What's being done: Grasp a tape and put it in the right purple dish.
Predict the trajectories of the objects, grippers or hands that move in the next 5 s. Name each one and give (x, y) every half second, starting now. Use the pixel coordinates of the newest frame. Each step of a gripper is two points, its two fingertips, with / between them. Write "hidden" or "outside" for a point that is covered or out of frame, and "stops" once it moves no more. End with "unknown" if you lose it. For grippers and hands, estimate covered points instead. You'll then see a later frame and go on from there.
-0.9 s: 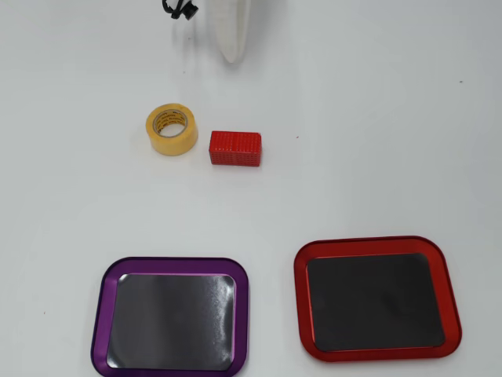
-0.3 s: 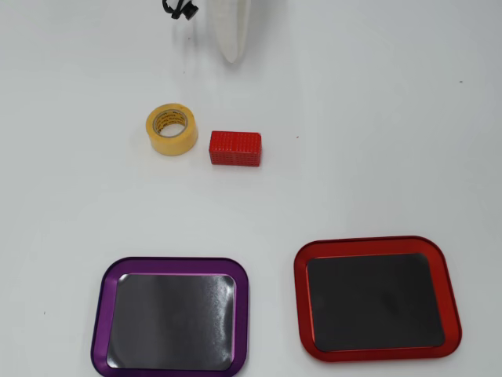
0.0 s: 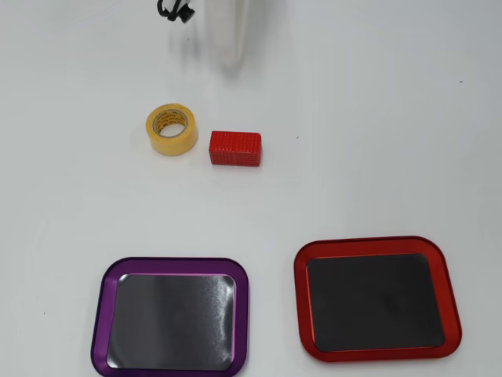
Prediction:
yellow tape roll: (172, 129) (172, 129) (172, 129) (172, 129) (172, 129) (158, 113) (154, 137) (162, 194) (170, 252) (174, 284) (177, 309)
white robot gripper: (228, 65)/(234, 62) (206, 19)/(208, 48) (190, 58)/(197, 63) (175, 98)/(186, 79) (170, 125)/(181, 99) (160, 112)/(168, 98) (158, 132)/(164, 124) (165, 189)/(170, 179) (173, 246)/(176, 234) (172, 197)/(177, 184) (170, 123)/(177, 107)

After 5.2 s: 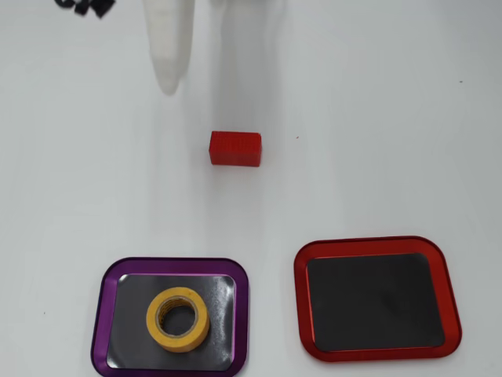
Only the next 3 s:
white robot gripper: (169, 93)/(177, 76) outside (217, 68)/(223, 66) (235, 75)/(249, 67) (246, 62)/(249, 59) stops

